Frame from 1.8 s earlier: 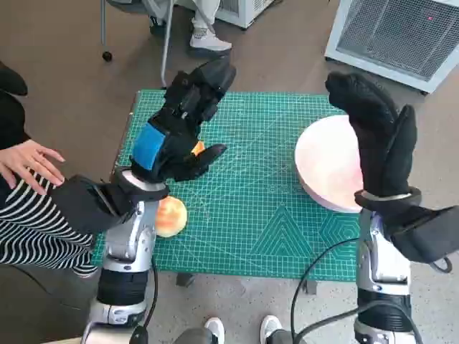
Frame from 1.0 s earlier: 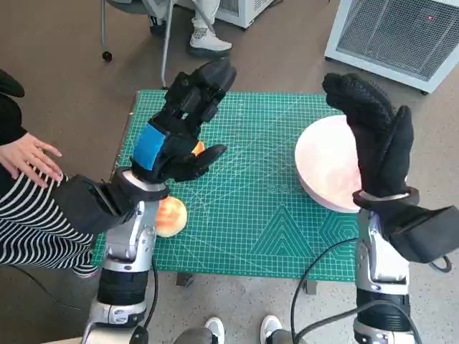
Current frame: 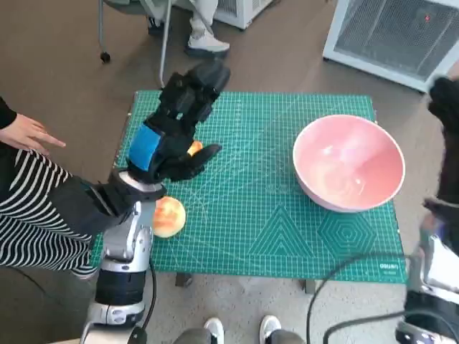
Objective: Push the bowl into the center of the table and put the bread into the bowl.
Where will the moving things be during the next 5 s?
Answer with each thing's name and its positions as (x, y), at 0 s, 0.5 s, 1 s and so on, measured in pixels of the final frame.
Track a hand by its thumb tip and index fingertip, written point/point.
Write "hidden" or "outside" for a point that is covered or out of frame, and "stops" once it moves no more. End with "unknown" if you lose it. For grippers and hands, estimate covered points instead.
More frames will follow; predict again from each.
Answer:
pink bowl: (350, 164) (350, 164) (350, 164) (340, 164) (318, 165) (293, 168) (264, 168) (257, 168) stops
left robot hand: (218, 148)/(219, 62) (217, 147)/(219, 62) (215, 146)/(217, 62) (212, 146)/(213, 63) (208, 148)/(207, 66) (199, 155)/(192, 75) (187, 160)/(179, 78) (186, 161)/(176, 77) (193, 159)/(185, 75) (201, 155)/(196, 69) (214, 145)/(219, 47)
right robot hand: (458, 115)/(437, 82) (458, 126)/(445, 102) (458, 132)/(451, 119) (453, 130)/(427, 122) (427, 123)/(391, 116) (394, 113)/(359, 107) (361, 107)/(327, 102) (356, 103)/(319, 100) (372, 88)/(331, 79) (385, 82)/(334, 65) (379, 107)/(308, 81)
human hand: (45, 129)/(65, 145) (41, 129)/(53, 147) (39, 128)/(44, 144) (38, 126)/(41, 140) (38, 126)/(41, 139) (37, 127)/(41, 140) (37, 128)/(41, 142) (39, 126)/(42, 140) (39, 127)/(42, 142) (38, 128)/(41, 143) (34, 129)/(37, 143)

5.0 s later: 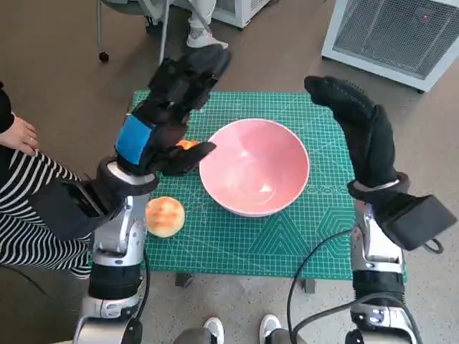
long ridged bread: (177, 153) (177, 153) (177, 153) (177, 153) (177, 153) (177, 153) (177, 153) (177, 153) (174, 157) (170, 162) (166, 167)
left robot hand: (214, 145)/(219, 47) (216, 149)/(232, 52) (199, 151)/(216, 55) (187, 156)/(207, 72) (175, 160)/(198, 90) (164, 164)/(189, 107) (167, 169)/(190, 119) (171, 174)/(191, 132) (170, 173)/(187, 135) (166, 168)/(180, 132) (161, 161)/(174, 129)
right robot hand: (379, 107)/(308, 81) (374, 107)/(302, 81) (374, 107)/(302, 82) (377, 109)/(305, 83) (380, 110)/(308, 83) (383, 111)/(311, 84) (384, 113)/(312, 86) (385, 116)/(314, 89) (385, 117)/(314, 90) stops

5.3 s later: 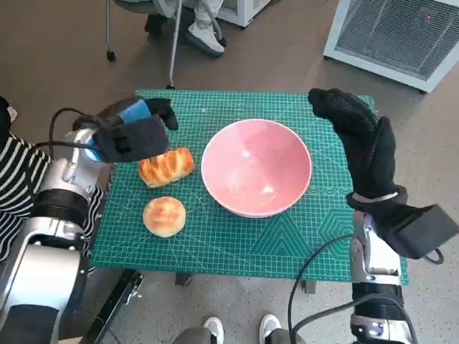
long ridged bread: (166, 167) (166, 167) (166, 167) (166, 167) (166, 167) (167, 166) (167, 165) (166, 154) (165, 136) (187, 132) (224, 136)
left robot hand: (158, 149)/(175, 128) (161, 130)/(174, 114) (153, 163)/(172, 120) (163, 169)/(178, 119) (169, 181)/(181, 131) (170, 188)/(181, 141) (167, 186)/(180, 143) (164, 174)/(179, 133) (162, 155)/(179, 116) (180, 148)/(203, 112) (213, 151)/(241, 117)

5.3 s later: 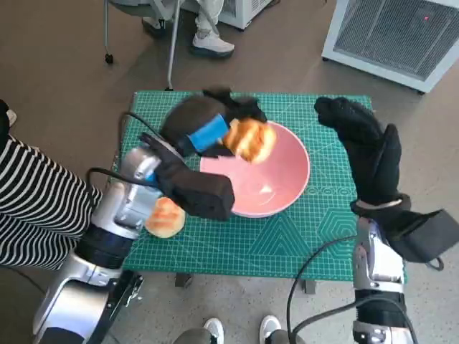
long ridged bread: (246, 138) (252, 172) (252, 172) (253, 169) (254, 174) (253, 178) stops
round bread bun: (165, 216) (165, 216) (165, 216) (165, 216) (165, 216) (165, 216) (165, 216) (165, 216) (165, 212) (164, 208) (162, 203)
left robot hand: (232, 153)/(265, 120) (235, 183)/(274, 149) (232, 188)/(272, 143) (202, 186)/(240, 127) (148, 196)/(184, 128) (132, 224)/(168, 160) (144, 240)/(181, 184) (159, 242)/(192, 194) (163, 233)/(193, 194) (163, 227)/(189, 199) (161, 222)/(186, 196)
right robot hand: (392, 126)/(319, 102) (396, 129)/(322, 102) (398, 131)/(324, 104) (400, 133)/(326, 105) (401, 134)/(326, 105) (399, 134)/(325, 107) (398, 133)/(324, 107) (400, 134)/(325, 108) (402, 136)/(326, 110) stops

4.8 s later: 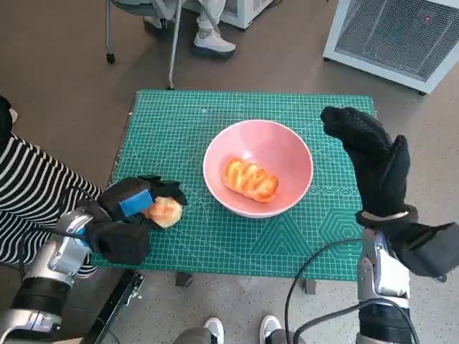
round bread bun: (161, 209) (166, 191) (195, 150) (255, 140) (261, 154) stops
left robot hand: (160, 227)/(186, 203) (165, 210)/(190, 182) (188, 171)/(221, 137) (250, 163)/(283, 131) (256, 180)/(291, 145) (257, 188)/(293, 141) (251, 176)/(279, 108) (239, 156)/(250, 70) (228, 145)/(234, 54) (221, 140)/(223, 45) (218, 139)/(221, 43)
right robot hand: (402, 138)/(326, 111) (400, 138)/(326, 113) (400, 137)/(326, 112) (402, 137)/(326, 112) (409, 140)/(332, 113) (415, 143)/(338, 113) (417, 139)/(339, 107) (418, 125)/(336, 91) (415, 107)/(329, 70) (412, 97)/(325, 61) (411, 96)/(324, 61)

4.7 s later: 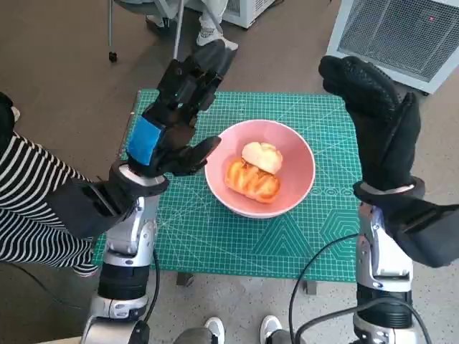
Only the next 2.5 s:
left robot hand: (219, 139)/(221, 43) (218, 139)/(222, 44) (217, 145)/(220, 51) (216, 151)/(219, 55) (215, 158)/(216, 67) (218, 164)/(218, 72)
right robot hand: (411, 95)/(324, 60) (412, 96)/(324, 62) (412, 100)/(325, 64) (407, 113)/(325, 79) (404, 120)/(325, 86) (402, 125)/(324, 92)
human hand: outside outside outside (13, 159)/(9, 179) (43, 138)/(46, 155) (49, 128)/(54, 143)

